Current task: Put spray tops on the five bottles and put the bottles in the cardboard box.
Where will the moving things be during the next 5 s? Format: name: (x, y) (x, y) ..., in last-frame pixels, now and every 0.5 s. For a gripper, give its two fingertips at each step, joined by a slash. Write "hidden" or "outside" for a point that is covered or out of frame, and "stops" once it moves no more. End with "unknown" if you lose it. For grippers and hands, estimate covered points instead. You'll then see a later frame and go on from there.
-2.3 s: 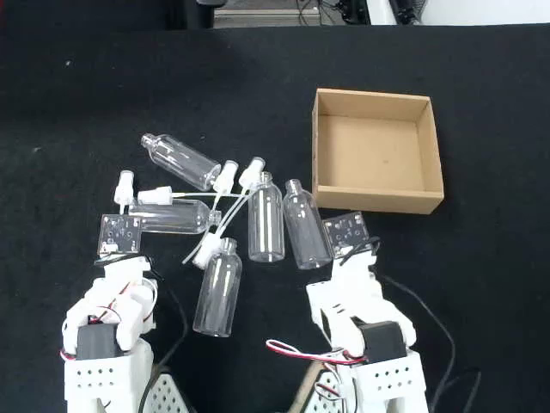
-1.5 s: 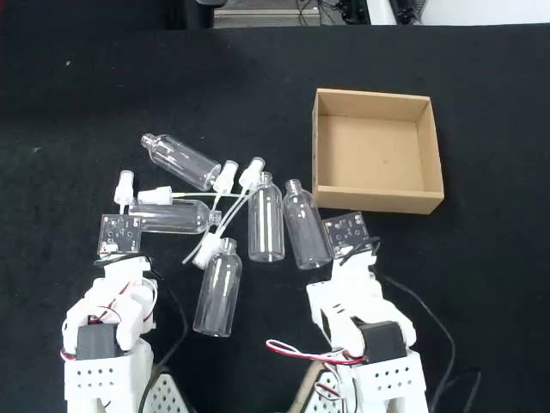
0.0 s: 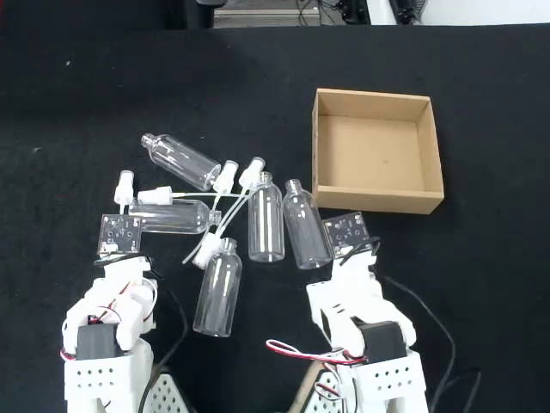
clear plastic bottle: (306, 226) (306, 226) (306, 226) (305, 225) (304, 222) (303, 219) (303, 219) (303, 219) (300, 220) (322, 236) (361, 276)
right gripper: (331, 271)/(340, 268) (331, 271)/(340, 268) (331, 270)/(340, 268) (333, 258)/(343, 255) (337, 230)/(348, 227) (334, 202)/(348, 199) (300, 196)/(324, 189) (285, 207)/(317, 196) (282, 217)/(318, 205) (304, 234)/(338, 221) (342, 272)/(375, 256)

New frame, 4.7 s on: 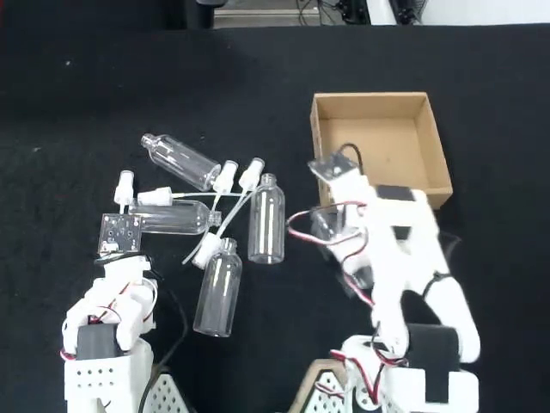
clear plastic bottle: (338, 246) (361, 276) hidden hidden (345, 288) (344, 286) (343, 284) (342, 284) (332, 253) (296, 200) (290, 208)
right gripper: (321, 244)/(352, 231) (340, 273)/(373, 256) (336, 276)/(369, 256) (330, 285)/(361, 265) (327, 287)/(359, 267) (325, 285)/(356, 265) (323, 282)/(354, 263) (322, 283)/(353, 264) (308, 241)/(342, 224) (269, 189)/(308, 174) (263, 200)/(305, 184)

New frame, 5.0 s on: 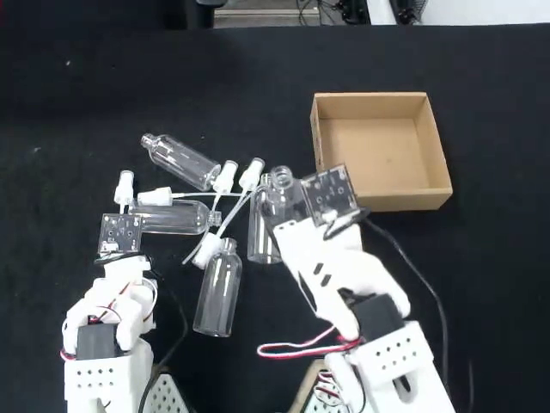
white spray top with tube: (122, 208) (122, 208) (122, 208) (122, 208) (122, 208) (122, 208) (122, 208) (114, 190) (106, 172) (155, 145) (242, 112)
left gripper: (123, 274)/(132, 274) (123, 274)/(132, 274) (74, 258)/(84, 258) (69, 194)/(100, 194) (83, 187)/(112, 186) (97, 180)/(124, 178) (112, 172)/(136, 169) (106, 153)/(131, 151) (100, 135)/(126, 132) (148, 111)/(177, 112) (231, 85)/(266, 92)
right gripper: (263, 200)/(305, 184) (265, 205)/(308, 189) (265, 205)/(308, 189) (265, 205)/(308, 189) (265, 205)/(308, 189) (265, 205)/(308, 189) (265, 205)/(308, 189) (265, 205)/(308, 189) (265, 205)/(308, 189) (267, 207)/(309, 190) (270, 210)/(312, 191)

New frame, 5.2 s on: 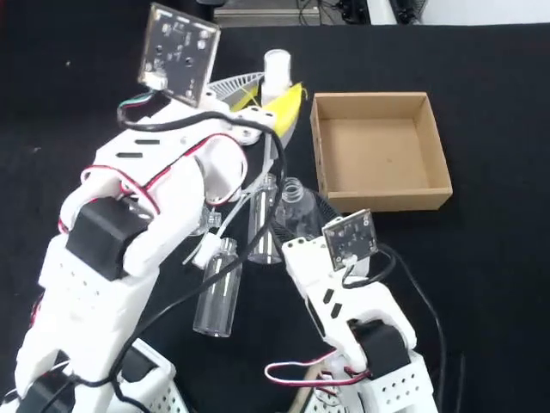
white spray top with tube: (277, 99) (277, 101) (277, 102) (277, 104) (278, 110) (281, 126) (277, 110) (275, 98) (282, 98) (291, 110) hidden
left gripper: (265, 74)/(302, 83) (264, 77)/(301, 84) (263, 79)/(300, 85) (261, 81)/(299, 87) (262, 88)/(298, 94) (269, 107)/(302, 115) (263, 94)/(299, 103) (260, 84)/(298, 92) (269, 84)/(306, 93) (279, 103)/(318, 116) (248, 121)/(301, 140)

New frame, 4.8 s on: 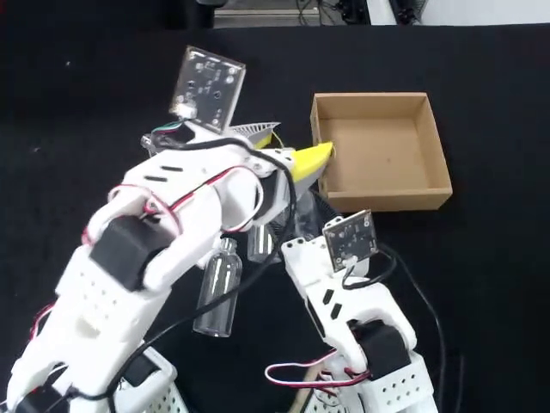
clear plastic bottle: (298, 214) (300, 216) (325, 200) (439, 194) (502, 213) (526, 188) (543, 200) (545, 209) hidden (539, 241) hidden
white spray top with tube: hidden (296, 183) (326, 165) (444, 161) (511, 182) (540, 146) hidden hidden hidden hidden hidden
left gripper: (280, 123)/(333, 143) (200, 119)/(253, 136) (172, 160)/(212, 165) (180, 182)/(220, 186) (180, 188)/(220, 191) (193, 194)/(232, 199) stops
right gripper: (271, 211)/(313, 192) (273, 206)/(315, 190) (298, 178)/(343, 168) (416, 167)/(469, 172) (479, 184)/(537, 194) (505, 156)/(548, 169) (527, 180)/(548, 205) (538, 190)/(548, 219) (548, 205)/(548, 237) (538, 217)/(548, 247) (548, 221)/(548, 267)

